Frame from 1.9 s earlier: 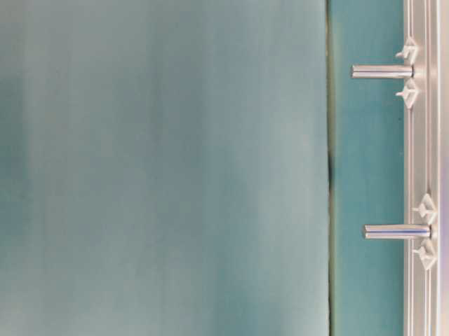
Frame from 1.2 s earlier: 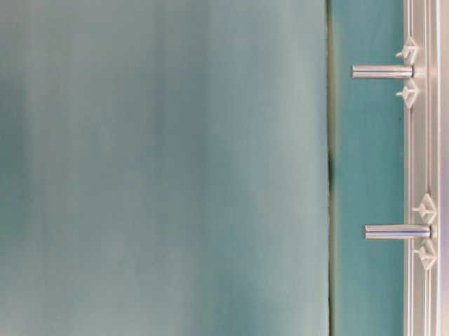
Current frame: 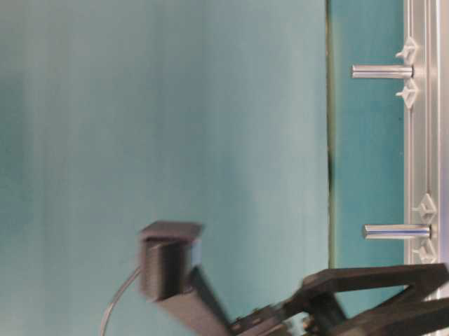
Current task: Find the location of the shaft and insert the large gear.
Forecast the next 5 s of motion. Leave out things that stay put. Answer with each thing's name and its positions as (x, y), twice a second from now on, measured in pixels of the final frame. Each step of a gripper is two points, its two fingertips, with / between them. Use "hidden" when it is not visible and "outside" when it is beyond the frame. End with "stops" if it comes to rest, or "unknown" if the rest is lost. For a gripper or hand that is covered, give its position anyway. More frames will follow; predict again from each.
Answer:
large blue gear: hidden hidden hidden hidden hidden hidden hidden (373, 169) (332, 101) (348, 65) (355, 54)
robot's left gripper: (422, 244)/outside outside outside outside outside outside (435, 206)/outside (290, 143)/(312, 143) (276, 84)/(300, 72) (295, 45)/(327, 29) (301, 49)/(333, 33)

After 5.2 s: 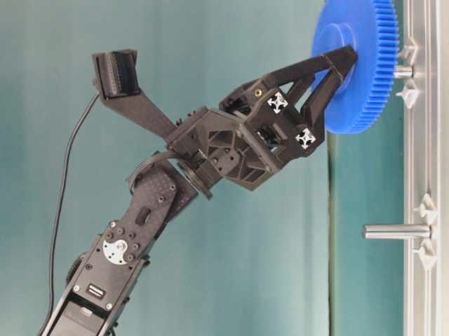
large blue gear: (355, 57) (354, 58) (353, 68) stops
robot's left gripper: (317, 68)/(350, 56) (330, 83)/(364, 75) (322, 84)/(355, 76) (305, 66)/(335, 54) (302, 61)/(330, 47) (302, 63)/(328, 45) (300, 65)/(332, 43) (299, 64)/(328, 38) (295, 62)/(324, 34) (271, 53)/(295, 23) (261, 67)/(280, 40)

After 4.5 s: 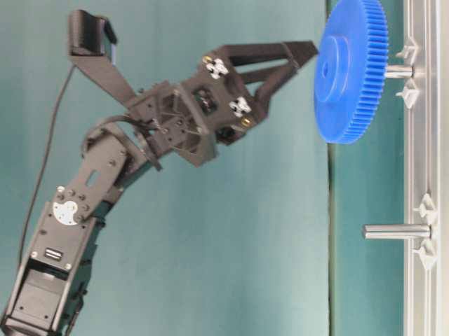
large blue gear: (351, 70) (350, 70) (350, 70) (349, 70) (349, 70) (368, 70) (398, 71) stops
robot's left gripper: (271, 53)/(295, 23) (261, 67)/(280, 40) (286, 80)/(308, 57) (271, 68)/(291, 44) (276, 56)/(297, 31) (302, 56)/(325, 29) (311, 51)/(337, 23) (311, 51)/(336, 21) (262, 62)/(277, 32) (222, 100)/(229, 78) (192, 143)/(191, 131)

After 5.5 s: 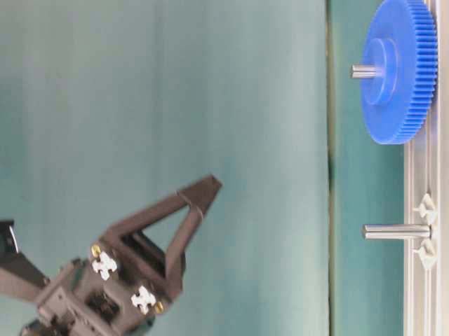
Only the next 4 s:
robot's left gripper: (180, 167)/(177, 160) (185, 200)/(179, 201) stops

